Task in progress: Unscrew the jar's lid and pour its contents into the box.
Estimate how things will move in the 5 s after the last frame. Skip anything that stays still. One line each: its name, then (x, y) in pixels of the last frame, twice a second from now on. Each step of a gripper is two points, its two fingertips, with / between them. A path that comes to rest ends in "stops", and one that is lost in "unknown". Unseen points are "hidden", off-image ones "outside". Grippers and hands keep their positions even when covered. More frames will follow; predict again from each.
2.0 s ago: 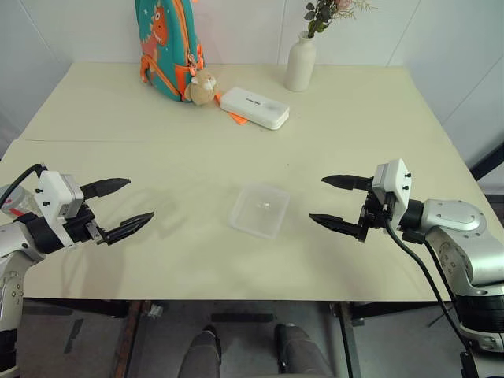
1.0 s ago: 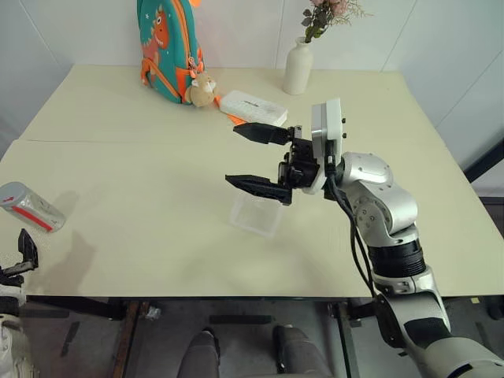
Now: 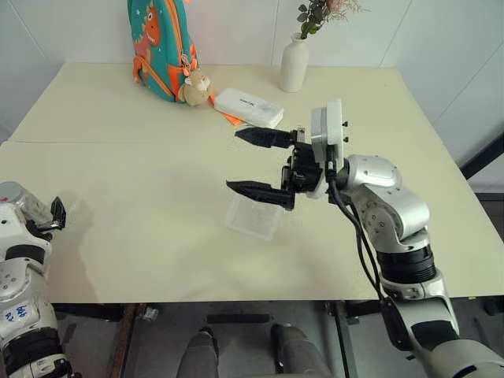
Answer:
silver jar with red stripe: (31, 207) (28, 208) (49, 195) (149, 164) (216, 170) (224, 180) (227, 178) (228, 181) (232, 186) (227, 180) (219, 180)
gray jar lid with red arrow: (9, 192) (8, 194) (37, 182) (141, 147) (210, 149) (220, 161) (223, 159) (225, 160) (232, 163) (224, 158) (216, 158)
left gripper: (58, 196)/(7, 198) (50, 191)/(5, 195) (69, 182)/(35, 184) (173, 161)/(151, 151) (239, 177)/(230, 155) (247, 187)/(239, 167) (251, 187)/(243, 166) (253, 189)/(246, 169) (259, 201)/(253, 176) (254, 194)/(252, 169) (246, 193)/(243, 169)
right gripper: (226, 182)/(235, 133) (230, 197)/(235, 148) (230, 190)/(237, 144) (226, 180)/(238, 137) (213, 172)/(230, 134) (200, 170)/(218, 135) (200, 178)/(216, 142) (206, 172)/(215, 145) (217, 181)/(213, 150) (212, 187)/(208, 141) (202, 180)/(205, 133)

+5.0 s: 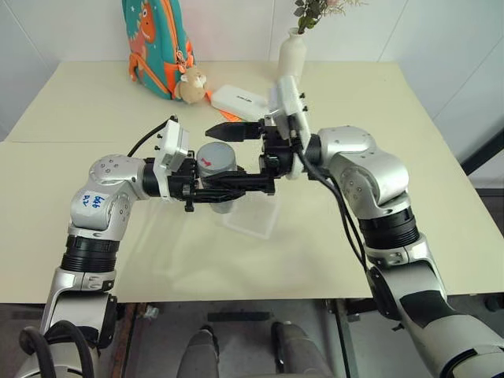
right gripper: (202, 180)/(205, 133) (193, 169)/(198, 125) (246, 142)/(255, 105) (255, 146)/(261, 108) (198, 165)/(205, 124) (192, 169)/(198, 128) (196, 169)/(203, 132) (236, 150)/(246, 115) (225, 151)/(235, 116) (197, 163)/(205, 125) (198, 164)/(206, 126)

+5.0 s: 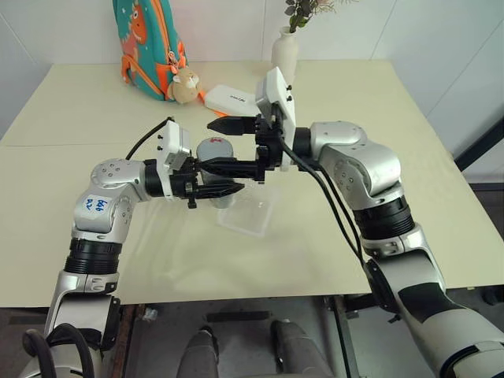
right gripper: (198, 164)/(206, 126) (231, 154)/(237, 117) (224, 154)/(228, 117) (196, 171)/(202, 133) (195, 168)/(201, 139) (194, 147)/(202, 123) (190, 168)/(198, 129) (189, 172)/(194, 136) (199, 144)/(205, 120) (205, 132)/(213, 107) (193, 171)/(201, 134)

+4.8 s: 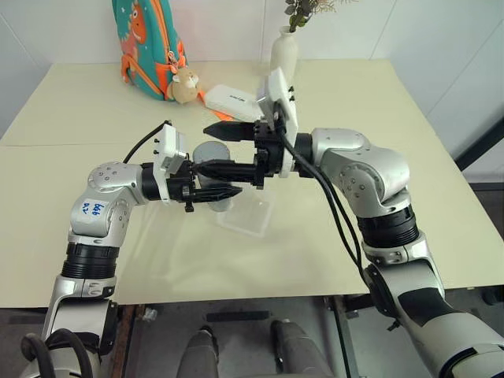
silver jar with red stripe: (215, 178) (216, 178) (215, 176) (210, 175) (202, 172) (201, 166) (205, 157) (217, 146) (234, 128) (221, 114) (177, 118)
gray jar lid with red arrow: (211, 156) (211, 155) (208, 145) (246, 141) (317, 166) (334, 196) (335, 197) (336, 197) stops
small brown capsule: hidden hidden hidden hidden hidden hidden hidden hidden (243, 168) (252, 190) (257, 203)
left gripper: (243, 189)/(239, 168) (243, 188)/(239, 168) (242, 187)/(238, 167) (238, 185)/(233, 165) (230, 180)/(225, 161) (228, 174)/(222, 155) (230, 167)/(224, 147) (237, 128)/(229, 141) (259, 121)/(249, 132) (240, 97)/(232, 113) (194, 102)/(179, 113)
right gripper: (194, 167)/(202, 131) (191, 176)/(199, 139) (187, 157)/(194, 129) (225, 147)/(235, 126) (299, 167)/(316, 152) (325, 187)/(350, 173) (312, 221)/(322, 178) (313, 213)/(330, 176) (307, 204)/(328, 169) (306, 203)/(327, 169) (303, 209)/(321, 174)

